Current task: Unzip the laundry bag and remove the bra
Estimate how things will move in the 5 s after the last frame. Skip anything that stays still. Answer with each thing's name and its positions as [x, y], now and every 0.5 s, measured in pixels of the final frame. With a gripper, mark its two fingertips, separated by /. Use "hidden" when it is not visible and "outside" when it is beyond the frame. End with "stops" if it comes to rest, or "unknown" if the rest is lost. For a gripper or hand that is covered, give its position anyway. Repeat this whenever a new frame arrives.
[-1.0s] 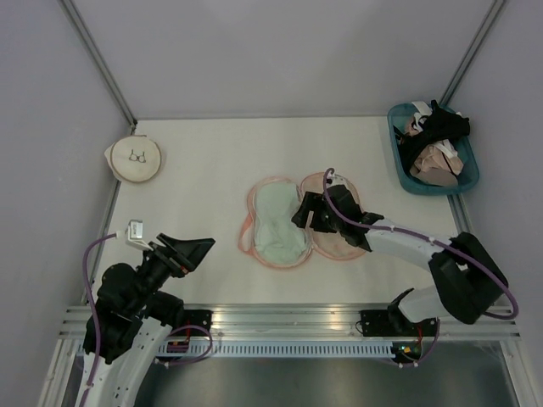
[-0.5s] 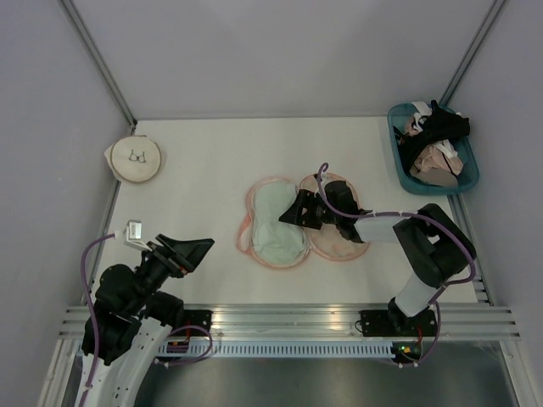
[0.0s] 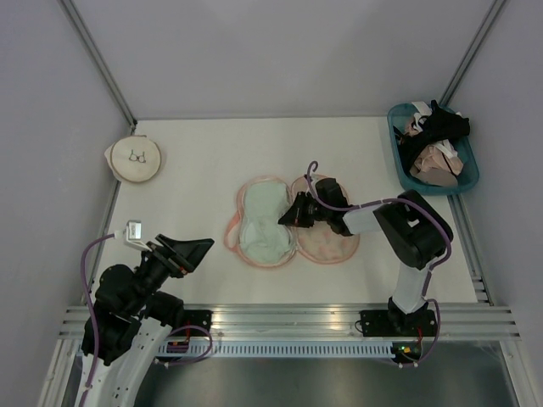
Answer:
pale green bra: [266, 223] [279, 226] [289, 216] [343, 170] [410, 146] [431, 154] [440, 156] stops
robot's left gripper: [199, 244]/[211, 239] [199, 244]/[211, 239] [199, 245]/[211, 239] [199, 245]/[211, 240] [195, 243]/[207, 238] [195, 243]/[207, 238] [195, 243]/[207, 238] [203, 246]/[215, 244] [209, 245]/[220, 246] stops
robot's right gripper: [280, 222]/[280, 222] [280, 205]/[280, 205] [289, 196]/[289, 196] [356, 136]/[356, 136] [445, 109]/[445, 109] [440, 161]/[443, 167] [433, 110]/[449, 127] [330, 211]/[349, 215] [331, 252]/[350, 258] [354, 253]/[367, 264] [353, 247]/[353, 247]

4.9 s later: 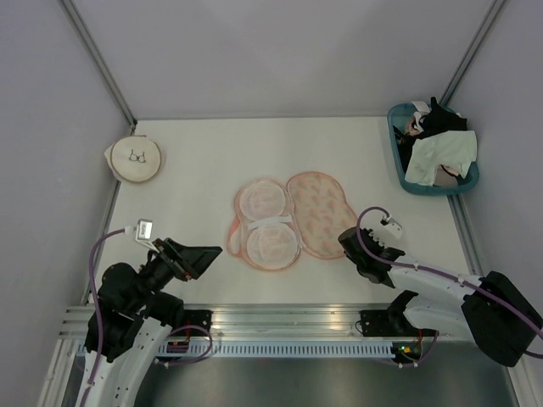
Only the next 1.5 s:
pink patterned mesh laundry bag: [294, 220] [287, 219] [270, 221] [260, 234]
robot's left gripper: [208, 247]/[220, 246] [199, 247]/[212, 245] [175, 249]/[190, 242] [172, 254]/[188, 246]
robot's right gripper: [353, 247]/[353, 247] [349, 217]/[349, 217] [257, 256]/[257, 256] [248, 292]/[263, 266]

